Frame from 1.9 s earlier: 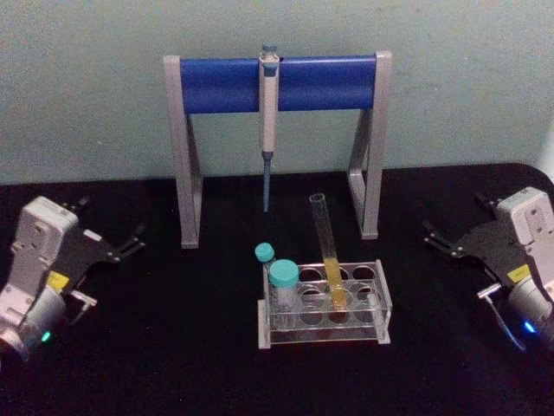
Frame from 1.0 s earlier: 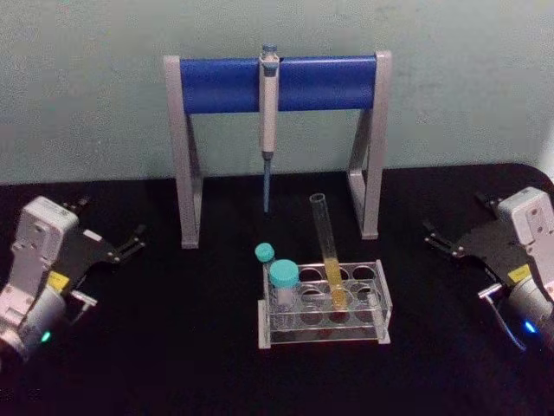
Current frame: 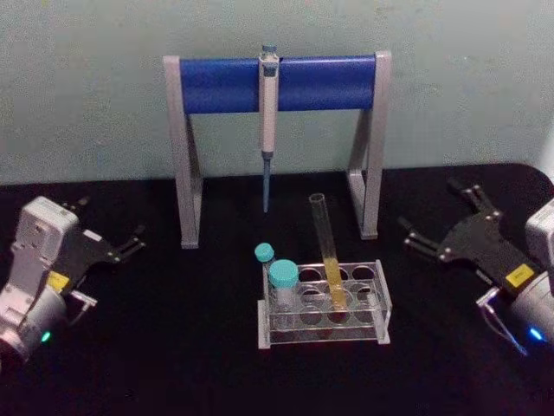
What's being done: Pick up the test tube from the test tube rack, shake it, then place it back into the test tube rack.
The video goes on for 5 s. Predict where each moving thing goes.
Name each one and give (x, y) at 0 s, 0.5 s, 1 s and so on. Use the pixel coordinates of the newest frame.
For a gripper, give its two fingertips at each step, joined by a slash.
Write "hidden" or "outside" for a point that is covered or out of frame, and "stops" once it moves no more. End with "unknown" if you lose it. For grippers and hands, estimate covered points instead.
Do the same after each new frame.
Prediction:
glass test tube with yellow liquid: (329, 256) (329, 256) (329, 256) (329, 256) (329, 256) (329, 256) (329, 256) (332, 251) (332, 250) (337, 233) (354, 195)
robot's right gripper: (406, 217)/(454, 181) (359, 237)/(399, 193) (323, 240)/(359, 198) (308, 236)/(342, 197) (304, 238)/(338, 201) (306, 238)/(340, 201) (309, 232)/(334, 205) (318, 224)/(328, 213) (319, 223)/(327, 214) (325, 206)/(334, 197) (353, 160)/(363, 151)

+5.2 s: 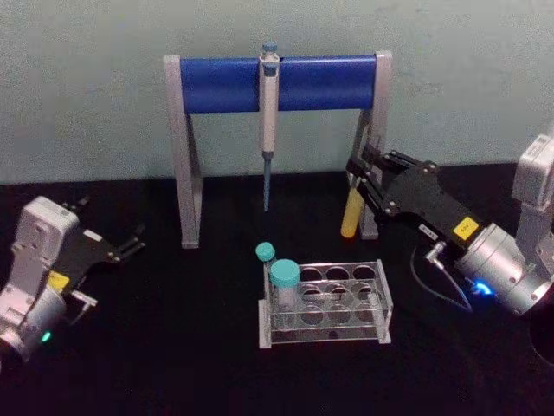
glass test tube with yellow liquid: (361, 180) (351, 177) (354, 215) (414, 199) (378, 171) (364, 198) (386, 213) (393, 185) (363, 181) (385, 208) (401, 191)
robot's right gripper: (357, 156)/(368, 147) (348, 152)/(358, 143) (347, 186)/(355, 175) (408, 176)/(418, 166) (374, 144)/(385, 135) (354, 163)/(361, 155) (397, 194)/(405, 184) (388, 157)/(399, 147) (356, 148)/(365, 140) (383, 184)/(391, 175) (405, 161)/(415, 153)

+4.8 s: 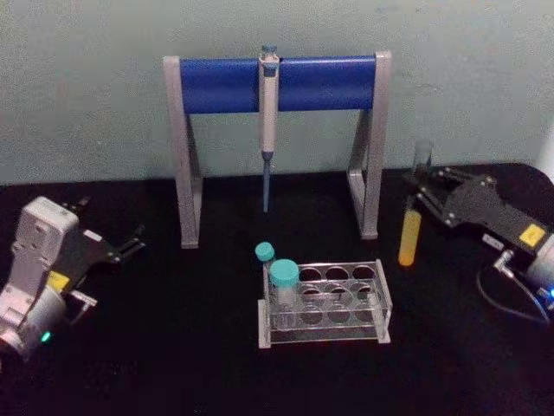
glass test tube with yellow liquid: (415, 203) (380, 172) (353, 185) (349, 202) (346, 217) (343, 222) (342, 231) (341, 241) (339, 247) (338, 252) (336, 254)
robot's right gripper: (409, 177)/(419, 168) (376, 145)/(386, 138) (351, 153)/(359, 145) (351, 181)/(359, 172) (340, 187)/(348, 178) (337, 190)/(345, 182) (330, 202)/(338, 193) (334, 213)/(341, 204) (331, 219)/(339, 210) (329, 227)/(336, 219) (328, 229)/(336, 221)

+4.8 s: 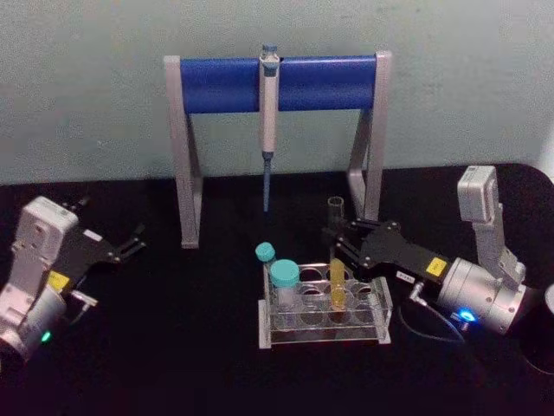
robot's right gripper: (328, 229)/(335, 220) (328, 230)/(336, 221) (324, 234)/(337, 219) (317, 242)/(344, 211) (316, 244)/(346, 209) (322, 233)/(354, 198) (379, 178)/(427, 158) (401, 213)/(452, 199) (401, 224)/(450, 210) stops

